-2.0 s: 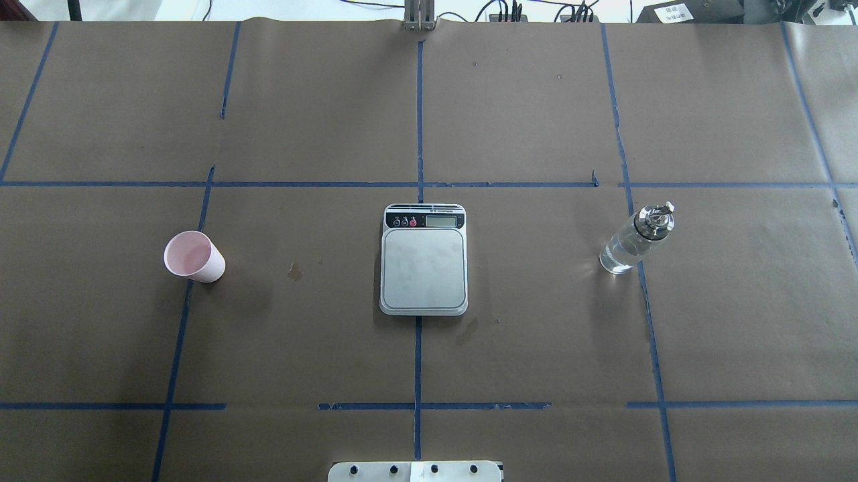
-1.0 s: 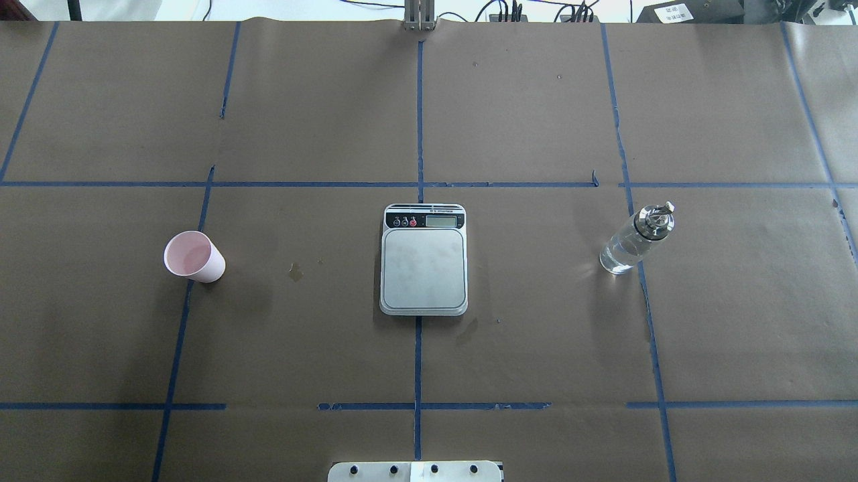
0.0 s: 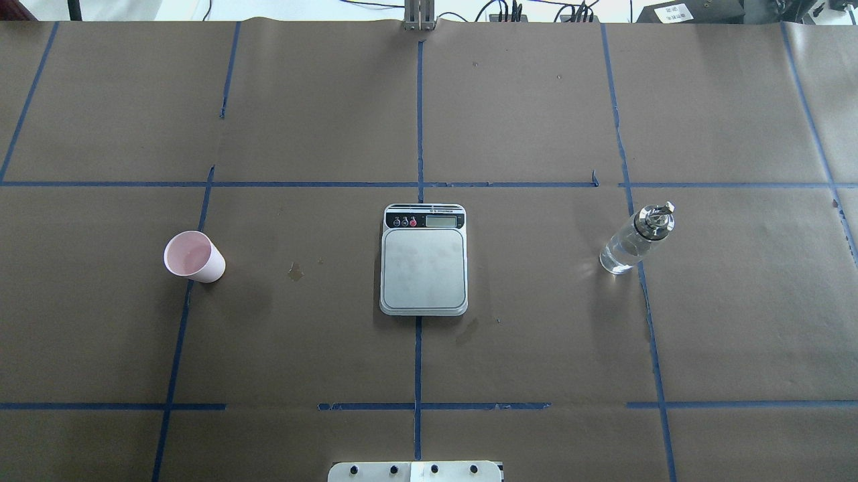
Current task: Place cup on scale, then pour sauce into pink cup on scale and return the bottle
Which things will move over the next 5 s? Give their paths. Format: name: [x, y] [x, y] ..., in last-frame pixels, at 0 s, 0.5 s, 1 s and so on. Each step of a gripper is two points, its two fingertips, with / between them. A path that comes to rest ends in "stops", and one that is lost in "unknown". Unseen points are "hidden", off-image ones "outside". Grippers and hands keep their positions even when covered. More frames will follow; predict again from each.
pink cup: [194, 256] [194, 256] [194, 256] [194, 256] [194, 256] [196, 257] [202, 258] [240, 249] [325, 237] [409, 225] [415, 235]
robot's left gripper: outside [15, 138]/[43, 154] [88, 196]/[125, 204] [126, 231]/[168, 235] [145, 245]/[181, 250] [160, 257]/[187, 261] [182, 257]/[183, 257] [211, 240]/[213, 241] [301, 204]/[302, 205] [386, 222]/[387, 222] [407, 242]/[409, 242]
robot's right gripper: outside [849, 138]/outside [846, 144]/outside [848, 148]/outside [851, 153]/outside stops

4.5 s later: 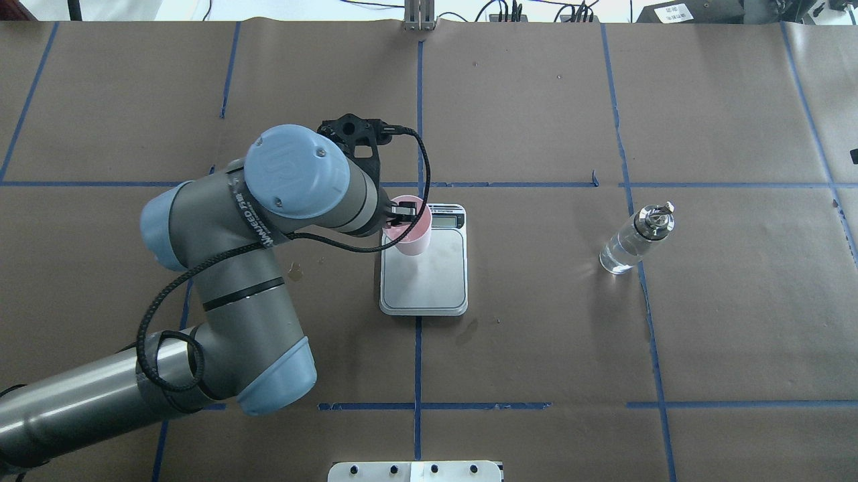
pink cup: [409, 225] [415, 235] [422, 246] stops
robot's left gripper: [385, 221]/[386, 221] [407, 242]/[409, 242] [401, 245]/[407, 245] [390, 242]/[415, 243] [306, 179]/[363, 189] [107, 85]/[162, 116] outside outside outside stops
robot's right gripper: [854, 157]/outside [854, 157]/outside [854, 157]/outside [854, 157]/outside [853, 152]/outside [823, 146]/outside [722, 169]/[770, 171] [647, 227]/[704, 230] [604, 277]/[661, 276] [597, 276]/[646, 272] [607, 254]/[657, 249]

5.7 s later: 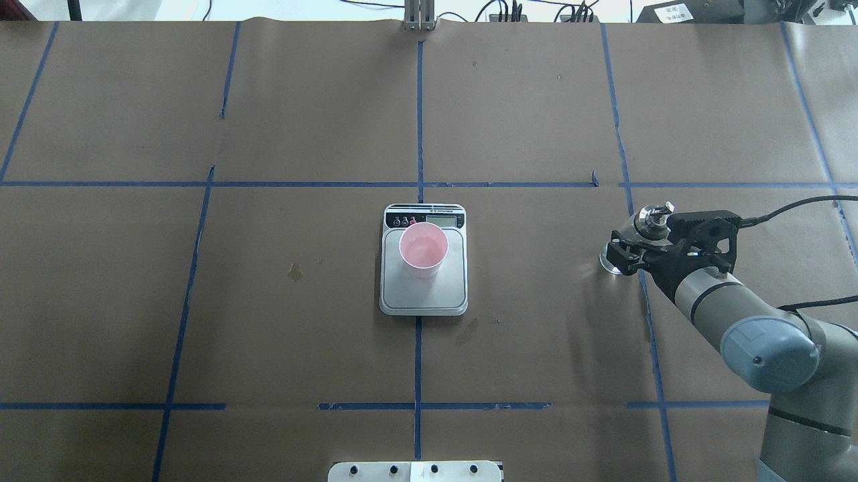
clear bottle with metal spout: [635, 240] [637, 236] [642, 230] [641, 223] [635, 216] [622, 201] [592, 189] [553, 180] [539, 188] [538, 183] [537, 177]
robot's right gripper: [615, 234]/[665, 231] [614, 228]/[666, 225] [625, 217]/[662, 216] [622, 211]/[660, 205] [610, 211]/[647, 193] [600, 201]/[635, 180] [573, 185]/[605, 157] [529, 188]/[547, 154] [516, 202]/[520, 168] [518, 200]/[512, 168] [519, 191]/[507, 160]

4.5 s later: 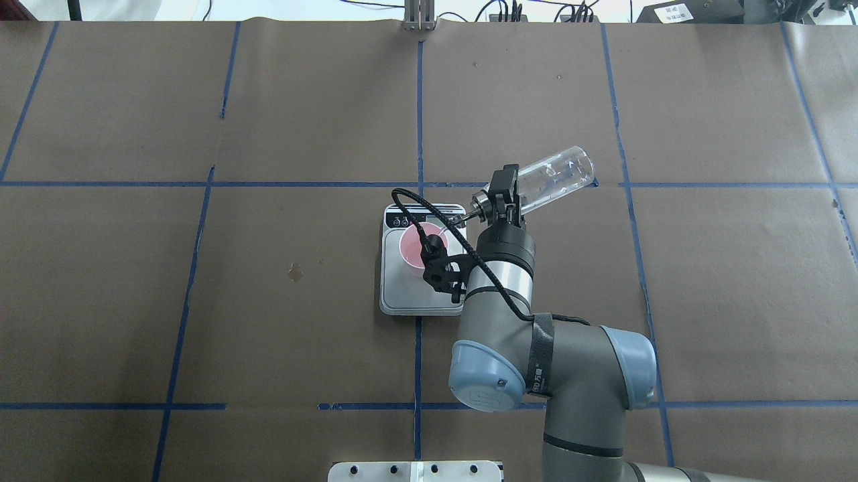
clear bottle with metal spout: [538, 183] [537, 177] [536, 173] [536, 173] [536, 173] [535, 172] [527, 179] [516, 195] [520, 212] [540, 224] [593, 227]
robot's right gripper: [518, 200]/[512, 168] [519, 191]/[507, 160] [520, 189]/[506, 159] [520, 189]/[506, 159] [520, 189]/[506, 159] [519, 189]/[506, 158] [508, 190]/[504, 157] [491, 203]/[503, 169] [482, 214]/[514, 186] [501, 217]/[539, 204] [569, 217]/[605, 206]

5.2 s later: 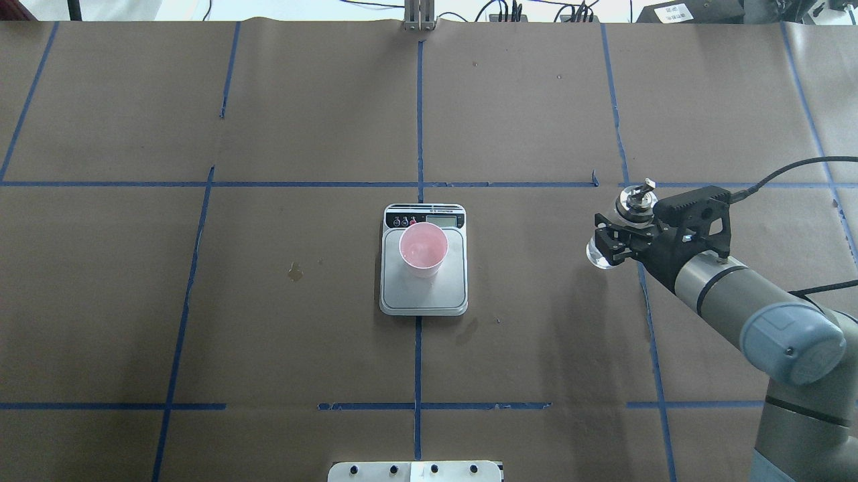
clear bottle with metal spout: [621, 226] [641, 227] [643, 226] [640, 230] stops
robot's right gripper: [598, 217]/[634, 207] [620, 216]/[655, 208] [620, 216]/[655, 207] [615, 220]/[649, 211] [614, 225]/[648, 215] [611, 229]/[654, 217] [609, 230]/[658, 216] [611, 239]/[660, 225] [625, 260]/[673, 244] [663, 277]/[710, 259] [706, 246]/[751, 227]

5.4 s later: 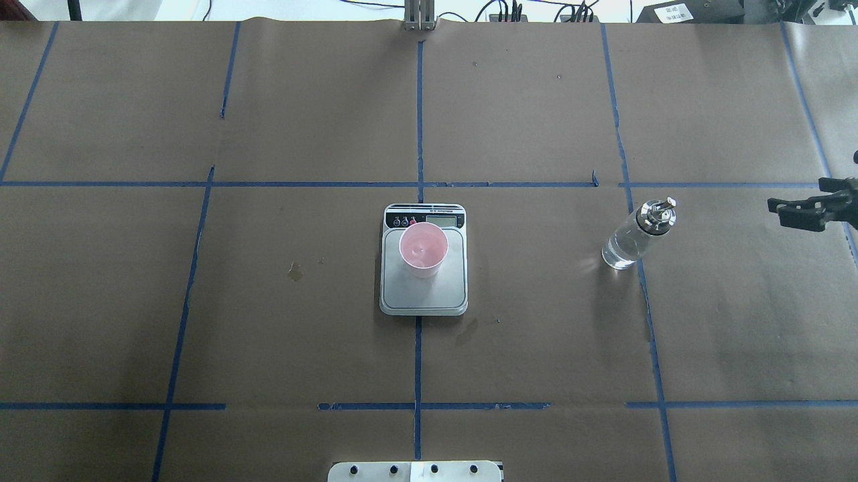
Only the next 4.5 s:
robot's right gripper: [769, 203]/[817, 184] [853, 173]/outside outside outside outside outside outside outside outside outside

